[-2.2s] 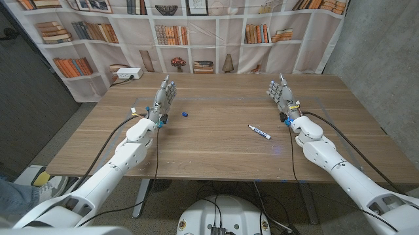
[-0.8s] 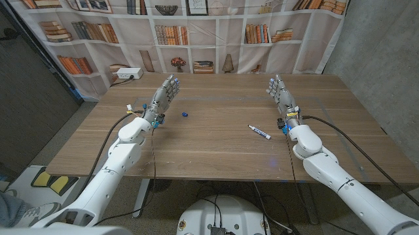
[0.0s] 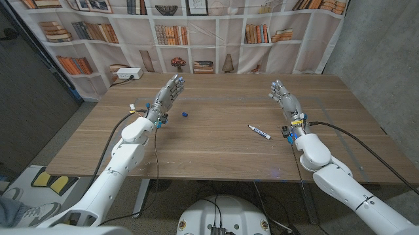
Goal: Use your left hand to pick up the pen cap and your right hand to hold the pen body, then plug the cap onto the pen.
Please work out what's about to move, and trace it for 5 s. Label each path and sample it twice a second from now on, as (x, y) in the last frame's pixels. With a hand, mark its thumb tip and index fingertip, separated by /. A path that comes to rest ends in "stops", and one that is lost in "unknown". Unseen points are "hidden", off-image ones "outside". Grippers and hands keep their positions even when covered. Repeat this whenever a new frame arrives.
right robot hand: (277, 80)/(273, 84) (275, 87)/(273, 89) (266, 96)/(269, 96) (260, 102)/(268, 98) (257, 106)/(268, 100) (253, 111)/(265, 102) (251, 115)/(263, 105) (251, 118)/(263, 108) (251, 123)/(261, 111) (250, 126)/(259, 115) (250, 128)/(258, 117)

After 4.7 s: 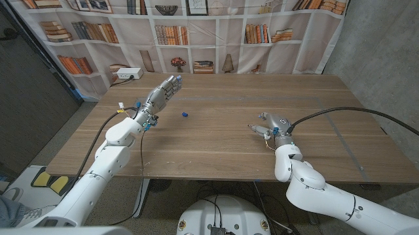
white marker pen with blue label: (259, 132) (259, 132) (259, 132) (259, 132) (259, 132) (259, 131) (259, 130) (259, 129) (259, 129) (257, 121) (254, 117)
left robot hand: (173, 76)/(179, 77) (173, 77)/(179, 78) (173, 78)/(180, 78) (173, 78)/(180, 79) (174, 79)/(180, 79) (174, 79)/(180, 80) (173, 79)/(180, 80) (174, 80)/(180, 80) (175, 79)/(181, 80) (179, 84)/(179, 80) (179, 90)/(177, 81)
right robot hand: (251, 127)/(259, 116) (250, 129)/(258, 118) (251, 131)/(258, 121) (253, 133)/(259, 124) (254, 134)/(259, 126) (255, 134)/(259, 127) (256, 134)/(259, 126) (257, 133)/(259, 125) (258, 133)/(259, 125) (256, 124)/(259, 117) (253, 119)/(255, 112)

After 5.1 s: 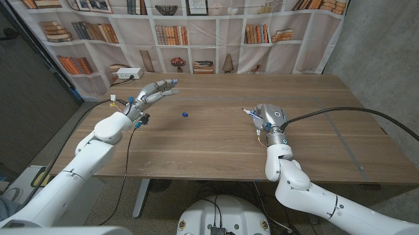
white marker pen with blue label: (253, 116) (253, 111) (254, 107) (254, 105) stops
left robot hand: (179, 91)/(177, 81) (176, 94)/(173, 81) (173, 96)/(171, 81) (170, 96)/(171, 82) (167, 98)/(171, 86) (168, 102)/(175, 91) (171, 105)/(179, 96) (175, 108)/(183, 99) (178, 110)/(186, 102) (179, 113)/(187, 105) (181, 114)/(189, 108)
right robot hand: (253, 118)/(254, 111) (253, 114)/(253, 107) (253, 111)/(252, 104) stops

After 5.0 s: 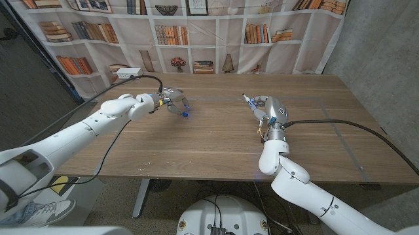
blue pen cap: (185, 114) (185, 114) (185, 114) (185, 114) (185, 114) (185, 114) (186, 115) (186, 111) (186, 106) (188, 92) (189, 77)
left robot hand: (181, 114)/(189, 108) (182, 116)/(188, 111) (182, 116)/(187, 112) (183, 116)/(188, 112) (183, 116)/(188, 112) (183, 116)/(188, 112) (184, 117)/(189, 114) (184, 113)/(189, 110) (183, 107)/(189, 104) (185, 94)/(190, 90) (186, 81)/(191, 75)

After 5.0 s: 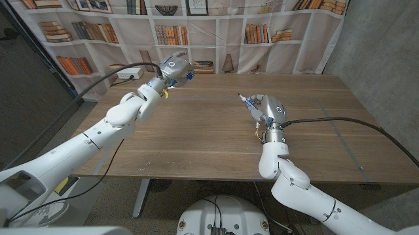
white marker pen with blue label: (249, 104) (247, 100) (246, 96) (247, 91) (247, 88) (246, 87) (245, 87) (245, 88) (245, 87) (241, 90) (239, 93)
blue pen cap: (189, 76) (195, 70) (204, 67) (214, 67) (220, 66) (222, 70) (224, 70) hidden hidden hidden hidden
left robot hand: (187, 80)/(191, 74) (192, 75)/(197, 69) (201, 72)/(206, 66) (211, 71)/(215, 65) (217, 71)/(221, 65) (219, 74)/(223, 68) (221, 74)/(226, 68) (222, 74)/(227, 69) (223, 74)/(228, 69) (225, 71)/(231, 66) (226, 69)/(232, 66)
right robot hand: (251, 108)/(248, 100) (246, 103)/(245, 96) (246, 99)/(245, 92) (248, 95)/(247, 87) (249, 93)/(247, 84) (247, 91)/(245, 83) (246, 91)/(244, 84) (245, 92)/(244, 85) (248, 93)/(245, 84) (244, 95)/(241, 86) (242, 97)/(239, 89)

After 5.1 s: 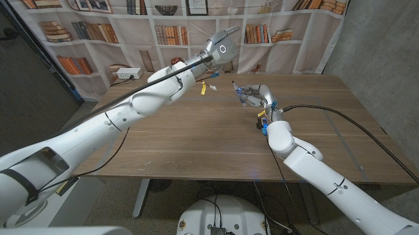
robot's left hand: (223, 54) (225, 53) (228, 54) (232, 56) (236, 58) (239, 58) (237, 59) (236, 61) (234, 61) (233, 62) (234, 65)

